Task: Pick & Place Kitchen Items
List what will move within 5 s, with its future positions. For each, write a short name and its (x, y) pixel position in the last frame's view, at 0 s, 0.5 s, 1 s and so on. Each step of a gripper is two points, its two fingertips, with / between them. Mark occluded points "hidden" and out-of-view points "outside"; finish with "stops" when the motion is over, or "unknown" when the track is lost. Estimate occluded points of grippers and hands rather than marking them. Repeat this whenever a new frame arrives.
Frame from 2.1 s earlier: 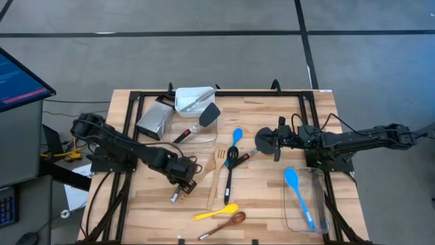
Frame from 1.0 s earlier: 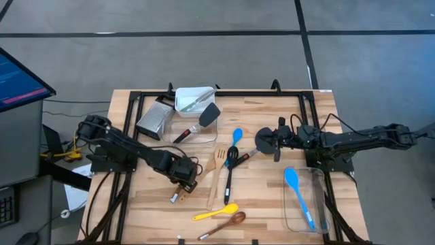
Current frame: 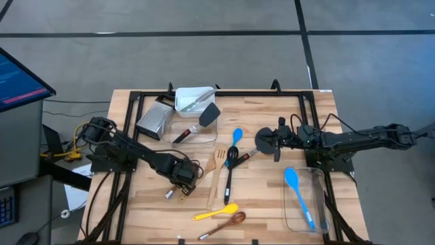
dark wooden spoon: (183, 180) (186, 170) (185, 154) (188, 136) (200, 133) (207, 134) (207, 134) (207, 134) (207, 134) (207, 135) (219, 130)
robot's left gripper: (181, 182)/(182, 182) (186, 175)/(186, 176) (188, 152)/(188, 152) (190, 131)/(190, 131) (204, 126)/(204, 126) (211, 129)/(211, 129) (211, 129)/(212, 129) (211, 129)/(212, 130) stops
robot's right gripper: (258, 136)/(258, 136) (258, 136)/(258, 136) (258, 136)/(258, 136) (258, 135)/(258, 135) (258, 133)/(258, 133) (250, 139)/(251, 136) (225, 133)/(228, 124) (210, 129)/(213, 120) (209, 128)/(210, 122) (209, 126)/(209, 124) (213, 123)/(214, 121)

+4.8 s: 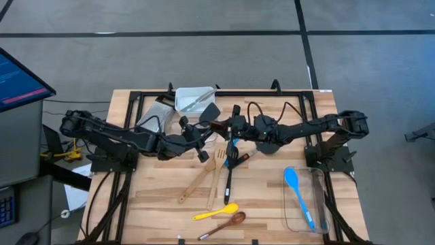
dark wooden spoon: (207, 135) (237, 123) (266, 111) (282, 126) (293, 137) (299, 159) (301, 179) (302, 191) (303, 201) (301, 204) (298, 202)
robot's left gripper: (212, 130)/(213, 132) (206, 125)/(210, 131) (200, 126)/(204, 132) (195, 128)/(199, 133) stops
robot's right gripper: (210, 125)/(210, 123) (226, 117)/(227, 115) (263, 109)/(264, 107) (278, 123)/(279, 122) (289, 135)/(290, 134) (293, 156)/(294, 156) (297, 176)/(298, 175) (299, 184)/(300, 183) (300, 195)/(301, 194) (299, 199)/(300, 198) (296, 199)/(304, 193)

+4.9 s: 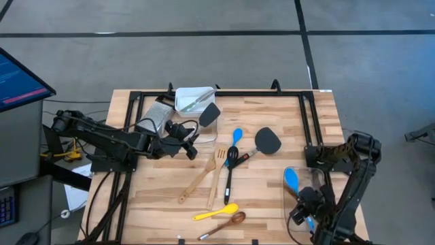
robot's left gripper: (195, 129)/(199, 134) (195, 130)/(199, 134) (197, 134)/(201, 139) (197, 134)/(201, 139) (197, 134)/(200, 139) (198, 139)/(201, 144) (200, 143)/(202, 149) stops
robot's right gripper: (297, 198)/(303, 194) (297, 192)/(305, 185) (289, 175)/(292, 172) (270, 163)/(270, 162) (256, 153)/(256, 153) (246, 155)/(246, 155) (240, 152)/(240, 152) (238, 153)/(238, 153) (237, 149)/(237, 149) (238, 143)/(238, 143) (238, 148)/(242, 145)

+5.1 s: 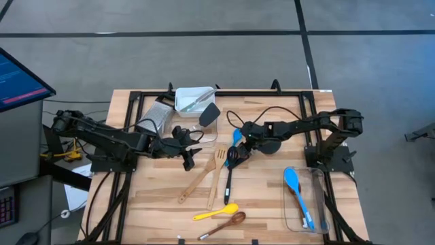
robot's right gripper: (238, 149)/(242, 145) (235, 148)/(239, 144) (234, 152)/(238, 148) (234, 150)/(238, 146) (234, 150)/(238, 146) (234, 150)/(238, 146) (234, 150)/(238, 146) (234, 150)/(238, 146) (234, 150)/(238, 146) (235, 150)/(240, 147) (229, 152)/(234, 150)

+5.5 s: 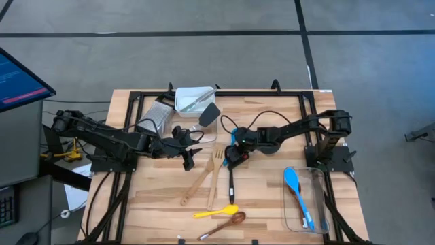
black slotted spoon: (230, 171) (234, 166) (239, 162) (253, 157) (269, 160) (284, 168) (295, 174) (300, 187) (301, 195) stops
robot's right gripper: (230, 152)/(232, 151) (230, 149)/(230, 149) (233, 140)/(233, 140) (252, 130)/(252, 129) (268, 138)/(268, 138) (282, 145)/(282, 145) (294, 148)/(294, 148) (294, 162)/(294, 162) (300, 173)/(300, 173) stops

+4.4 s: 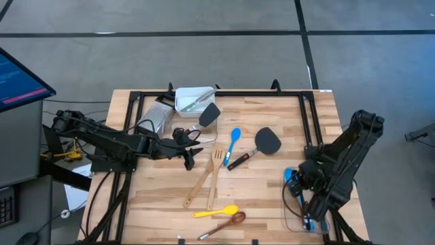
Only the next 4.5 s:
robot's right gripper: (299, 174)/(300, 174) (297, 174)/(302, 171) (292, 165)/(295, 162) (279, 163)/(280, 161) (269, 160)/(269, 160) (260, 155)/(260, 155) (254, 155)/(254, 155) (249, 158)/(249, 158) (246, 155)/(246, 155) (245, 158)/(245, 158)

